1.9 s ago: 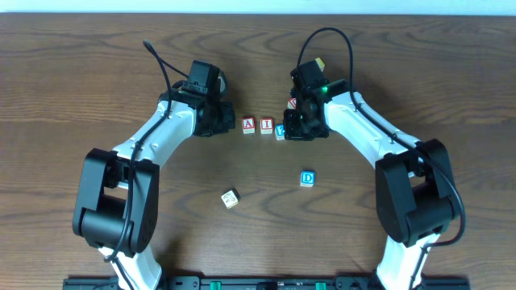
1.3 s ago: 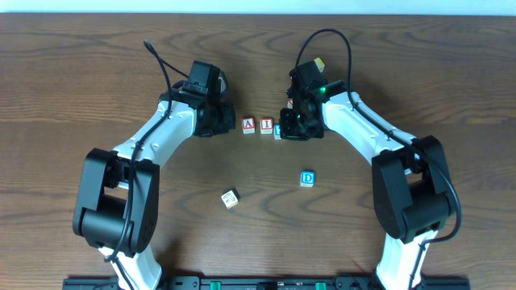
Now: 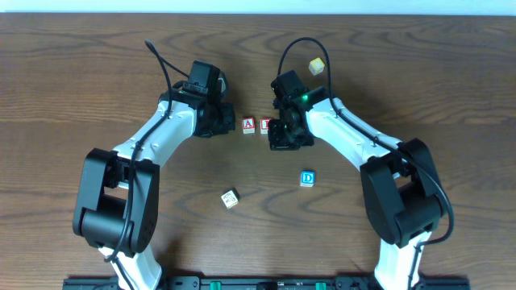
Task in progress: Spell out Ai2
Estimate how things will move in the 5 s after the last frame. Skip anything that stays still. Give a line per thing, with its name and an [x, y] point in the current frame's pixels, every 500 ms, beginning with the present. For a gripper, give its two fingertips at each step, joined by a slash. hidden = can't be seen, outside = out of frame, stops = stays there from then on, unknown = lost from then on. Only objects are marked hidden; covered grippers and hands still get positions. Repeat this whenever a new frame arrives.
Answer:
robot's left gripper: [229, 124]/[229, 124] [228, 125]/[229, 125] [228, 125]/[229, 125] [228, 125]/[229, 125] [231, 131]/[231, 131] [239, 125]/[239, 125] [241, 124]/[242, 124] [247, 125]/[247, 125] [247, 125]/[247, 125] [247, 125]/[247, 125] [239, 124]/[240, 124]
robot's right gripper: [279, 147]/[279, 147] [283, 147]/[283, 147] [281, 142]/[281, 142] [279, 137]/[279, 137] [284, 140]/[284, 140] [302, 117]/[302, 117] [296, 124]/[296, 124] [293, 123]/[293, 123] [289, 128]/[289, 128] [285, 130]/[285, 130] [291, 131]/[291, 131]

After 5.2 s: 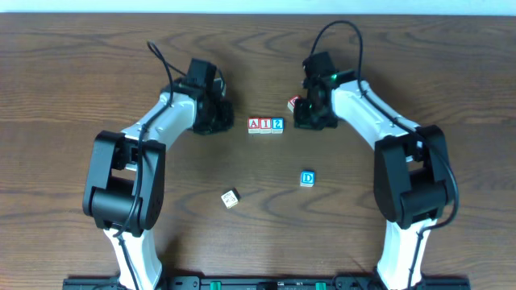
robot's left gripper: [230, 124]/[231, 124] [208, 70]/[209, 70] [168, 97]/[214, 101] [161, 107]/[208, 110] [78, 153]/[131, 142] [103, 195]/[148, 185] [114, 195]/[155, 187] [122, 201]/[161, 193] stops
robot's right gripper: [304, 125]/[304, 125] [335, 72]/[335, 72] [328, 85]/[374, 83] [328, 85]/[374, 83] [328, 85]/[374, 83] [328, 85]/[374, 83] [328, 85]/[374, 83] [328, 85]/[374, 83] [328, 85]/[374, 83] [329, 80]/[376, 77] [369, 120]/[421, 118]

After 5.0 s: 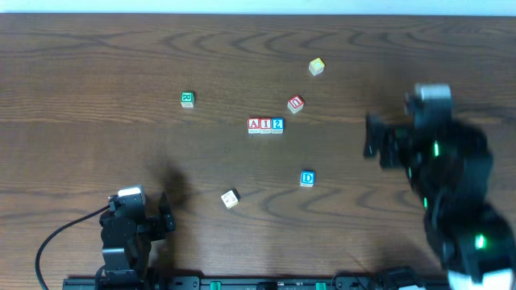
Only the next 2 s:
robot's right gripper: [369, 120]/[421, 118] [359, 185]/[402, 184] [359, 192]/[401, 191] [354, 196]/[396, 195] [354, 196]/[396, 195]

